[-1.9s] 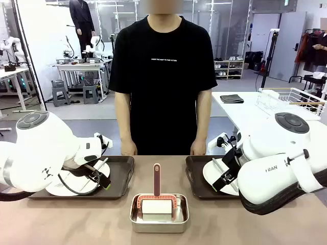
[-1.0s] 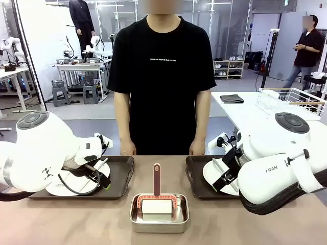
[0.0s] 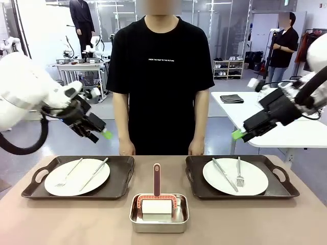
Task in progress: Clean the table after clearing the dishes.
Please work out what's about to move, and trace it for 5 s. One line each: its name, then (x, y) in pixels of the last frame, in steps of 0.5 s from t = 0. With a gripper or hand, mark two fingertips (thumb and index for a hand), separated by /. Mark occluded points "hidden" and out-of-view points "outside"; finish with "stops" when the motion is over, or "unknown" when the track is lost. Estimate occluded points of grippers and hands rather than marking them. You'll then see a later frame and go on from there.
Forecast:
dark brown tray: (240, 177) (240, 177) (240, 177) (240, 177) (240, 177) (240, 177) (237, 170) (232, 161) (237, 122) (239, 108) (245, 111)
white plate: (236, 177) (236, 177) (236, 177) (236, 177) (236, 177) (236, 177) (234, 169) (231, 159) (237, 121) (237, 107) (243, 109)
silver table knife: (225, 175) (225, 175) (225, 175) (225, 175) (225, 175) (225, 175) (224, 168) (223, 158) (232, 122) (236, 109) (242, 111)
silver fork: (240, 173) (240, 173) (240, 173) (240, 173) (240, 173) (240, 173) (237, 164) (233, 154) (233, 119) (232, 106) (239, 108)
human hand on the left: (134, 156)/(131, 161) (133, 156)/(130, 161) (131, 155)/(128, 161) (146, 152)/(144, 157) (161, 149)/(159, 154) (178, 151)/(176, 156) (184, 153)/(181, 159) (184, 151)/(183, 157) (212, 129)/(210, 133) (230, 115)/(228, 120) (242, 114)/(240, 118)
human hand on the right: (189, 155)/(193, 161) (188, 155)/(192, 161) (186, 155)/(190, 161) (203, 152)/(208, 157) (221, 150)/(227, 153) (246, 147)/(253, 151) (251, 144)/(258, 147) (244, 141)/(249, 140) (223, 109)/(221, 112) (215, 100)/(214, 103) outside
robot's left gripper: (109, 138)/(98, 141) (56, 132)/(53, 147) outside outside stops
robot's right gripper: (244, 140)/(237, 136) (278, 151)/(284, 137) outside outside outside outside outside outside outside outside outside

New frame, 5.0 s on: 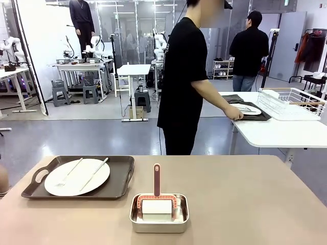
human hand on the left: (242, 114)/(240, 118) (243, 116)/(239, 120) (211, 128)/(207, 133) (217, 119)/(215, 124) (201, 132)/(197, 136) outside outside outside outside outside outside
human hand on the right: outside outside outside (213, 99)/(217, 97) (225, 99)/(229, 96) outside outside (236, 109)/(239, 107) outside outside outside
robot's right gripper: outside (297, 147)/(293, 141) (246, 161)/(239, 165) (240, 165)/(232, 171) (240, 166)/(232, 172) (215, 157)/(211, 166) (190, 154)/(187, 165) (175, 163)/(174, 175) (169, 166)/(169, 178) (164, 167)/(164, 179) (162, 168)/(162, 179)

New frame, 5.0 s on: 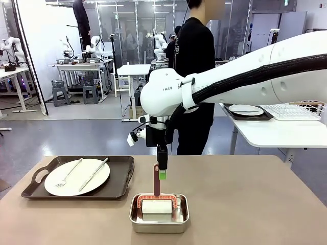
pink lint roller: (157, 198) (157, 198) (157, 198) (157, 198) (157, 198) (157, 198) (157, 198) (157, 198) (157, 198) (157, 198) (152, 193)
robot's right gripper: (162, 168)/(162, 179) (159, 170)/(159, 181) (159, 172)/(159, 182) (159, 174)/(158, 182) (159, 176)/(158, 180) (159, 179)/(159, 179) (159, 178)/(159, 180) (159, 178)/(159, 180) (159, 178)/(159, 180) (159, 178)/(159, 180) (155, 173)/(154, 176)

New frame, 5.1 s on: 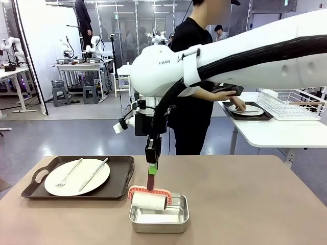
pink lint roller: (150, 192) (160, 186) (184, 181) (208, 175) (208, 177) (210, 169) (205, 168) (205, 171) (205, 173) (205, 176) (212, 176)
silver table knife: (245, 111) (244, 106) (238, 93) (231, 79) (232, 79) (236, 83) (227, 80) (229, 78) (231, 76) (234, 74) (245, 80)
dark gray cloth: (228, 89) (228, 92) (228, 87) (228, 81) (237, 80) (244, 83) (226, 83) (226, 82) (226, 82) (226, 82) (227, 85)
human hand on the left: (236, 92)/(236, 97) (236, 95)/(236, 102) (234, 87)/(235, 93) (232, 79)/(234, 84) (242, 79)/(244, 84) (249, 84)/(251, 90) (229, 82)/(230, 87) (230, 80)/(231, 85) (231, 79)/(233, 83) (232, 77)/(235, 81) (235, 83)/(235, 88)
human hand on the right: (242, 111)/(245, 110) (239, 108)/(244, 106) (231, 93)/(235, 93) (224, 78)/(226, 80) (224, 78)/(227, 80) (228, 82)/(230, 83) (219, 78)/(222, 80) (225, 76)/(228, 77) (230, 74)/(235, 73) (236, 72)/(241, 70) (248, 75)/(252, 73)
robot's right gripper: (154, 171)/(153, 174) (166, 166)/(163, 169) (209, 161)/(205, 163) (223, 163)/(218, 164) (223, 164)/(218, 165) (225, 159)/(220, 157) (219, 161)/(214, 158) (220, 162)/(215, 160) (220, 164)/(215, 162) (219, 168)/(214, 166) (220, 168)/(215, 166)

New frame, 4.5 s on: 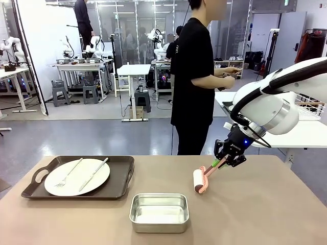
pink lint roller: (205, 176) (212, 176) (219, 177) (230, 177) (246, 178) (263, 179) (280, 180) (295, 181) (305, 181) (303, 176) (301, 176)
white plate: (246, 110) (246, 110) (246, 110) (246, 110) (246, 110) (245, 108) (242, 103) (240, 96) (240, 88) (242, 85) (241, 85)
silver table knife: (234, 74) (245, 80) (257, 85) (261, 87) stops
dark gray cloth: (226, 82) (227, 85) (228, 88) (230, 88) (231, 88) (231, 88) (233, 85) (236, 87) (239, 91) (236, 88) (243, 88)
human hand on the left: (232, 77)/(235, 81) (235, 83)/(235, 88) (237, 88)/(235, 94) (239, 90)/(236, 97) (240, 89)/(237, 97) (238, 88)/(236, 94) (239, 80)/(238, 86) (242, 82)/(243, 88) (245, 88)/(249, 93) (242, 84)/(247, 89) (249, 85)/(254, 89)
human hand on the right: (236, 72)/(241, 70) (248, 75)/(252, 73) (260, 78)/(264, 76) (251, 88)/(255, 87) (231, 104)/(235, 104) (229, 102)/(232, 104) (226, 97)/(226, 100) (225, 89)/(224, 93) (226, 82)/(225, 85) stops
robot's right gripper: (219, 168)/(214, 166) (220, 168)/(215, 166) (228, 169)/(224, 166) (245, 170)/(240, 167) (264, 169)/(259, 166) (278, 171)/(274, 169) (298, 173)/(294, 170) (313, 174)/(308, 171) (322, 171)/(317, 168) (319, 164)/(314, 162) (317, 166)/(311, 163)

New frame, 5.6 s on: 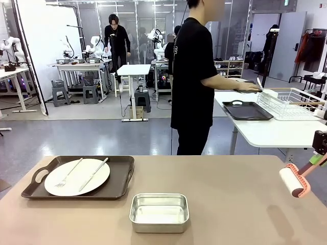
pink lint roller: (301, 176) (301, 176) (297, 172) (272, 165) (243, 161) (217, 157) (213, 161) (207, 163) (186, 169) (165, 176) (156, 181)
white plate: (240, 85) (239, 83) (242, 75) (244, 69) hidden hidden hidden (289, 92) (292, 94) (295, 95) (296, 96)
dark gray cloth: (249, 87) (243, 89) (246, 83) (242, 80) hidden hidden hidden (233, 99) stops
human hand on the left: (254, 85)/(261, 89) (250, 85)/(256, 92) (248, 80)/(249, 87) (238, 76)/(237, 83) outside outside outside outside outside (256, 96)/(255, 104) (228, 115)/(225, 121)
human hand on the right: (224, 79)/(226, 84) (225, 76)/(226, 81) (227, 73)/(229, 77) (229, 70)/(231, 74) outside outside outside outside outside outside outside
robot's right gripper: (319, 165)/(313, 163) (319, 165)/(313, 163) (318, 163)/(312, 161) (283, 150)/(278, 151) (247, 138)/(243, 141) (222, 140)/(219, 144) (218, 145)/(216, 150) (212, 146)/(211, 151) (185, 149)/(185, 154) (162, 160)/(162, 164) (158, 163)/(158, 167)

